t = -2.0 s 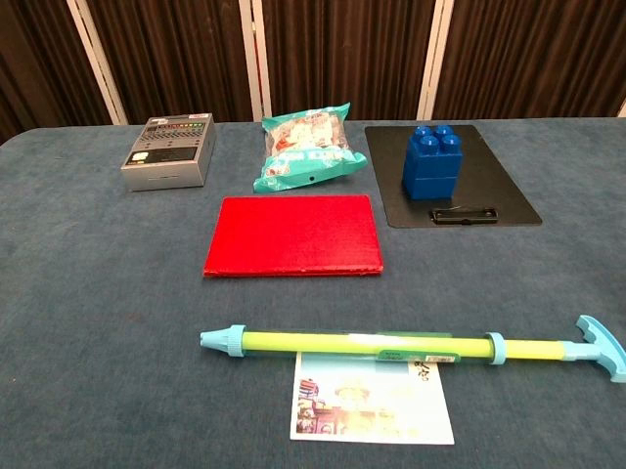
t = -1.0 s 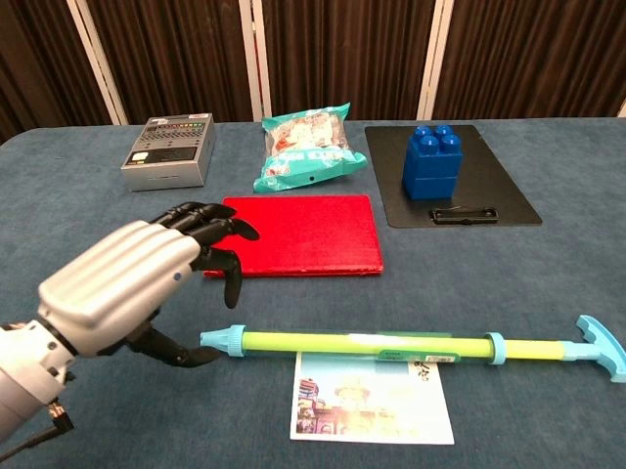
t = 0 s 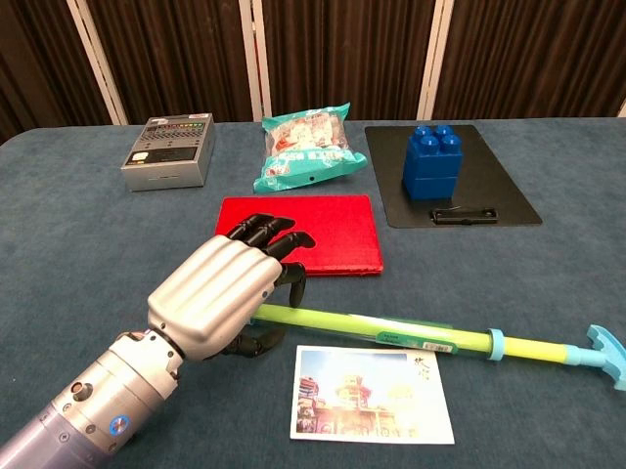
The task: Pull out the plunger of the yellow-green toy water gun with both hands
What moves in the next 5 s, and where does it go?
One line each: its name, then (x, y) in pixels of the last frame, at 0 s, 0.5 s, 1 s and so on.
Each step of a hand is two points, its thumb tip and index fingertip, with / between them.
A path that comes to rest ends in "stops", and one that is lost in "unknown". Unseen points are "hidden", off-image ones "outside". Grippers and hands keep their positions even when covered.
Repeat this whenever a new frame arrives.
yellow-green toy water gun: (423, 337) (421, 335) (423, 335) (421, 325) (429, 313) (454, 337) (453, 336) (433, 317) (429, 316) (430, 316) (433, 321)
left robot hand: (284, 332)/(294, 306) (273, 326)/(289, 296) (276, 324)/(288, 298) (273, 298)/(287, 271) (285, 285)/(299, 258) (305, 301)/(320, 274) (302, 297)/(318, 271) (282, 276)/(297, 251) (278, 274)/(294, 250) (279, 277)/(294, 251) (280, 281)/(295, 257)
right robot hand: outside outside outside outside outside (587, 335)/(576, 260) (604, 338)/(593, 262) outside (623, 378)/(613, 312) (611, 374)/(594, 318) (588, 402)/(578, 326)

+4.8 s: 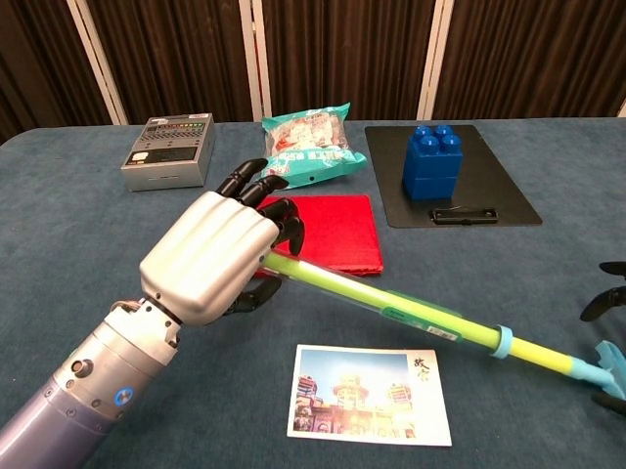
yellow-green toy water gun: (432, 320) (433, 324) (439, 328) (435, 307) (412, 262) (397, 229) (380, 197) (362, 171) (350, 154) (340, 140) (334, 134)
left robot hand: (280, 279)/(294, 255) (280, 284)/(295, 260) (286, 285)/(301, 261) (280, 265)/(296, 239) (256, 232)/(269, 202) (231, 213)/(242, 181) (204, 193)/(213, 157) (188, 172)/(197, 133) (181, 162)/(188, 122) (174, 158)/(181, 115) (167, 156)/(173, 112)
right robot hand: (593, 396)/(582, 319) (581, 412)/(571, 336) (563, 412)/(570, 366) (563, 382)/(597, 384) (560, 342)/(602, 350) (570, 297)/(614, 301) (594, 257)/(621, 244) (611, 231)/(620, 195) outside outside outside

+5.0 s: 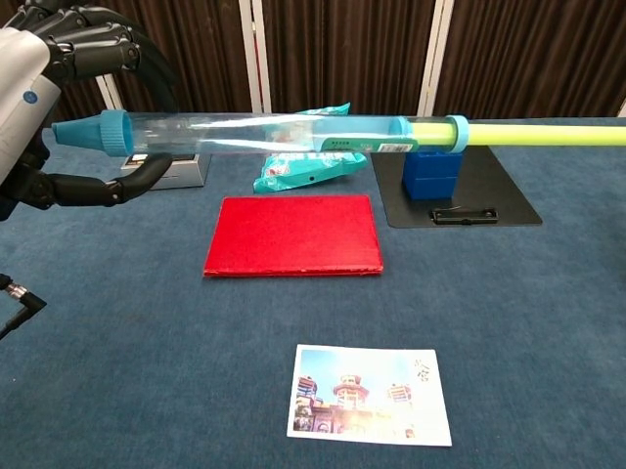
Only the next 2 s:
yellow-green toy water gun: (334, 134) (330, 129) (363, 204) (391, 257) (400, 272)
left robot hand: (167, 156)/(173, 112) (161, 151)/(167, 106) (196, 209)/(209, 110) (192, 271)/(222, 144) (88, 257)/(125, 128)

